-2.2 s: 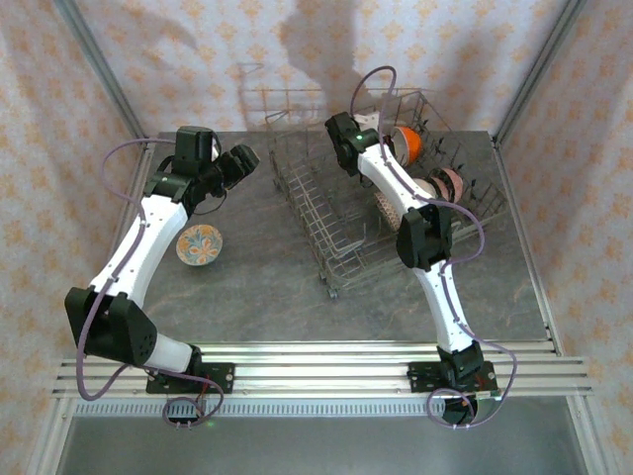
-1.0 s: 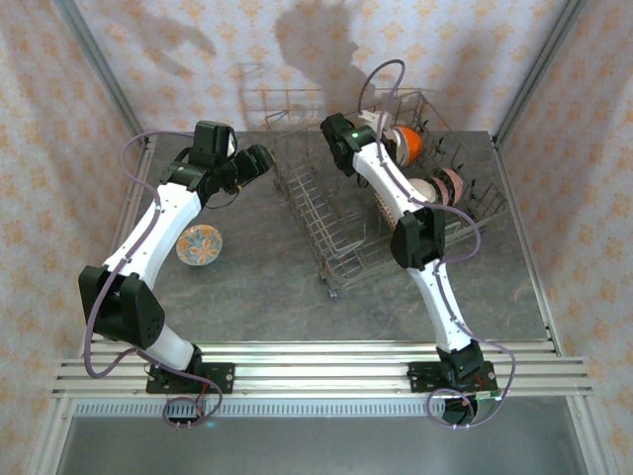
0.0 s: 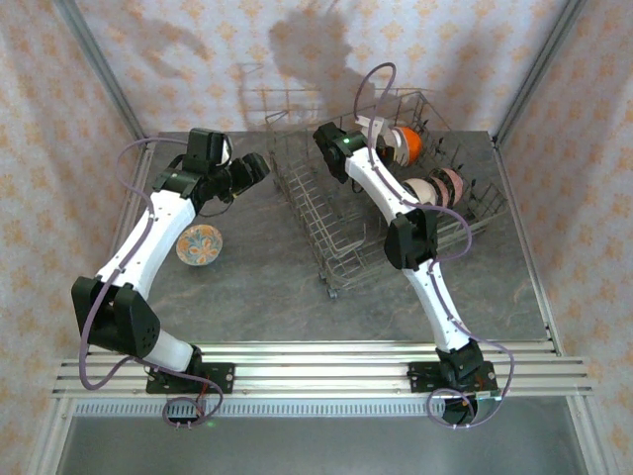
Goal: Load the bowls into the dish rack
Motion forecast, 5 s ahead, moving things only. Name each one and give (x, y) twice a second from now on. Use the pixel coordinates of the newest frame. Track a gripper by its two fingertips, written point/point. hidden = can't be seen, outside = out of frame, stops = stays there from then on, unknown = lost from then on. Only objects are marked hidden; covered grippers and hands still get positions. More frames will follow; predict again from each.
orange and blue floral bowl: (199, 245) (199, 245) (199, 245) (199, 245) (199, 245) (199, 245) (200, 245) (204, 244) (212, 235) (232, 194) (266, 152)
robot's left gripper: (243, 185)/(264, 170) (244, 190)/(265, 175) (243, 192)/(265, 177) (226, 201)/(248, 184) (208, 222)/(231, 205) (210, 237)/(231, 225) (218, 237)/(223, 234) (220, 231)/(220, 231) (225, 219)/(225, 219) (238, 176)/(238, 176) (267, 132)/(267, 132)
robot's right gripper: (394, 150)/(394, 150) (389, 153)/(389, 153) (382, 158)/(386, 159) (375, 156)/(394, 158) (367, 151)/(399, 148) (369, 155)/(403, 150) (373, 158)/(407, 154) (374, 155)/(408, 152) (372, 160)/(406, 158) (353, 153)/(384, 151) (339, 147)/(370, 143)

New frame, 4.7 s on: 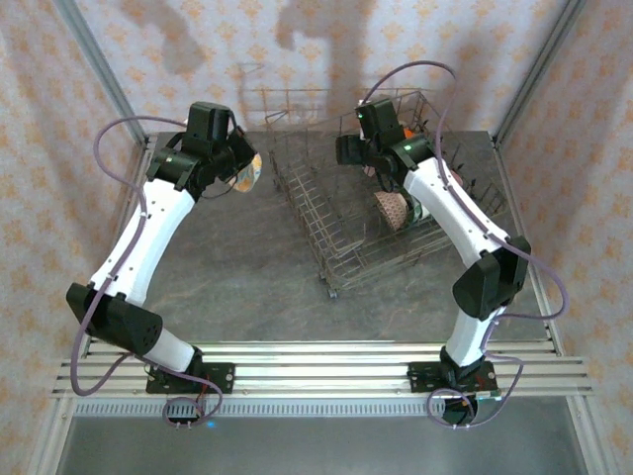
orange and blue floral bowl: (243, 170) (281, 141) (299, 138) (305, 137) (309, 137) (312, 133) (328, 127) (346, 122) hidden hidden hidden
robot's left gripper: (247, 151)/(247, 150) (280, 120)/(280, 120) (297, 117)/(297, 117) (302, 117)/(303, 117) (306, 118)/(307, 118) (311, 115)/(312, 114) (307, 118)/(319, 103) (278, 110)/(301, 85) (215, 144)/(240, 121) (203, 175)/(228, 153) (205, 181)/(229, 159)
robot's right gripper: (345, 148)/(377, 145) (340, 149)/(371, 144) (334, 147)/(363, 141) (308, 151)/(335, 140) (313, 142)/(334, 136) (328, 133)/(330, 133) (342, 126)/(343, 126) (372, 132)/(373, 132) (380, 139)/(381, 139) (370, 140)/(371, 140) (367, 147)/(368, 147)

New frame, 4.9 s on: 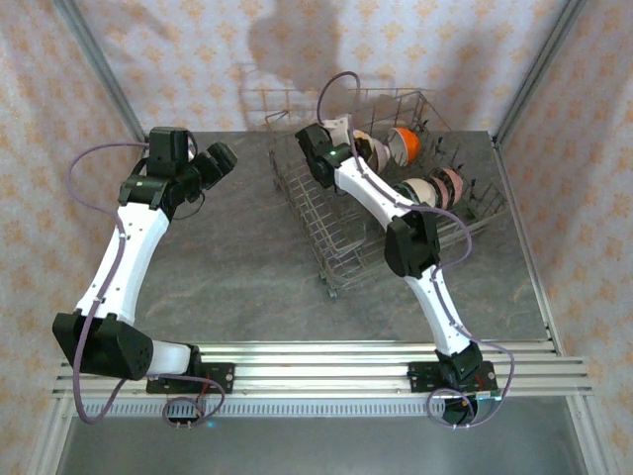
orange and blue floral bowl: hidden hidden hidden (347, 166) (347, 166) (347, 166) (333, 166) (315, 166) (309, 166) stops
lilac bowl: (375, 156) (375, 156) (375, 156) hidden (375, 156) (375, 156) (362, 159) (345, 162) (340, 163) stops
wire dish rack: (376, 193) (376, 193) (376, 193) (376, 193) (376, 193) (376, 193) (359, 194) (337, 196) (330, 197) stops
orange bowl: (405, 145) (405, 145) (405, 145) (405, 145) (405, 145) (405, 145) (394, 151) (379, 159) (374, 160) stops
red and white patterned bowl: hidden (392, 210) hidden (392, 210) (392, 210) (392, 210) (367, 214) (338, 218) (329, 219) stops
green patterned bowl: (407, 204) (407, 204) (407, 204) (407, 204) (407, 204) (407, 204) (383, 210) (355, 217) (347, 218) stops
white bowl: (420, 198) (420, 198) (420, 198) hidden (420, 198) (420, 198) (398, 205) (371, 214) (363, 215) stops
black and pink bowl: (436, 192) (436, 192) (436, 192) hidden (436, 192) (436, 192) (415, 202) (389, 213) (381, 216) stops
pink bowl: (450, 186) (450, 186) (450, 186) (450, 186) (450, 186) (450, 186) (430, 197) (406, 209) (398, 212) stops
robot's left gripper: (204, 180)/(228, 159) (209, 182)/(233, 161) (225, 182)/(250, 162) (229, 179)/(263, 165) (230, 171)/(267, 162) (285, 182)/(308, 180) (277, 171)/(277, 171) (230, 166)/(237, 165) (151, 202)/(191, 191) (168, 245)/(204, 235) (182, 229)/(217, 223)
robot's right gripper: (368, 145)/(369, 145) (356, 152)/(367, 149) (349, 153)/(374, 146) (380, 141)/(421, 137) (506, 193)/(547, 208) (503, 193)/(543, 209) (503, 192)/(542, 209) (493, 190)/(531, 208) (447, 232)/(481, 245) (438, 221)/(471, 232) (437, 221)/(470, 231)

